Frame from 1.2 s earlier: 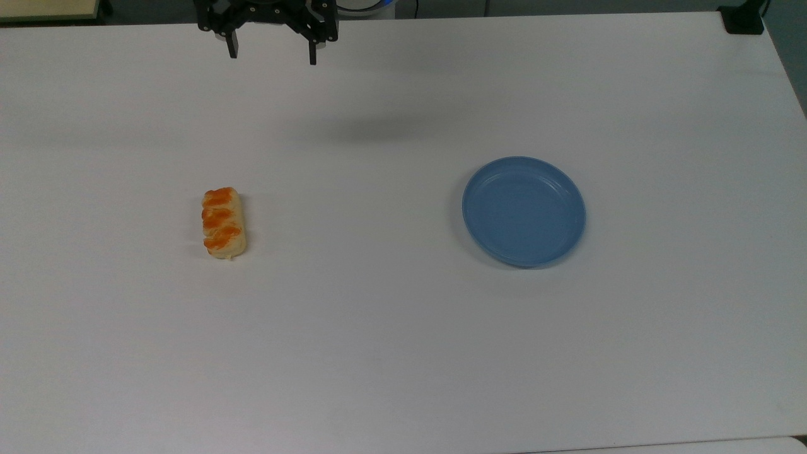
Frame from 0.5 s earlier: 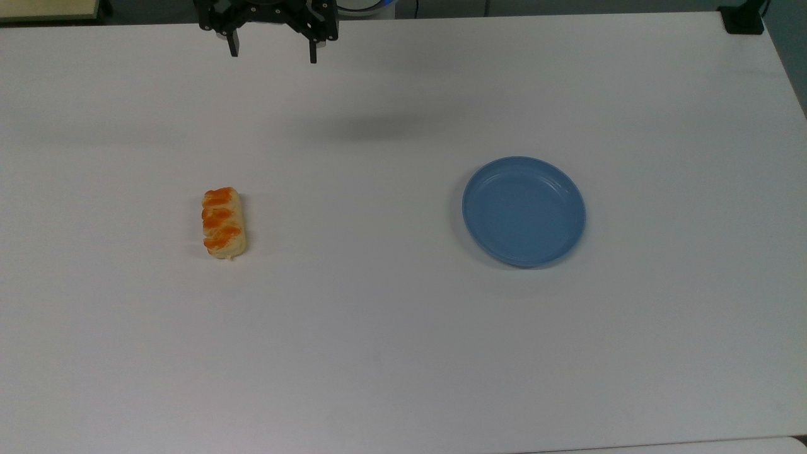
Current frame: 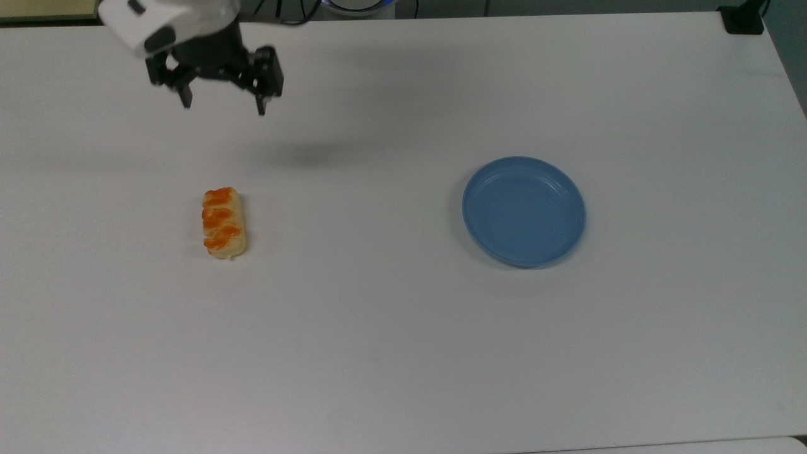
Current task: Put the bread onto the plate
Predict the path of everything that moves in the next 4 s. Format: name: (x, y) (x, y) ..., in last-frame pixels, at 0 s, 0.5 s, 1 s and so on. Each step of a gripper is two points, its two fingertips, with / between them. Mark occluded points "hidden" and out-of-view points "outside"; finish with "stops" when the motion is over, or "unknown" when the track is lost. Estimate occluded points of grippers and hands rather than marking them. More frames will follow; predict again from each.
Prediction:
toasted bread roll: (224, 223) (224, 223) (224, 224) (268, 225) (383, 221) (505, 198) (525, 203) (524, 213) (525, 213)
gripper: (193, 99)/(260, 106) (206, 187)/(264, 193) (194, 213)/(249, 217) (232, 236)/(253, 236) (384, 226)/(401, 226) (496, 204)/(514, 202) (509, 205)/(541, 204) (499, 209)/(553, 207) (400, 151)/(464, 155)

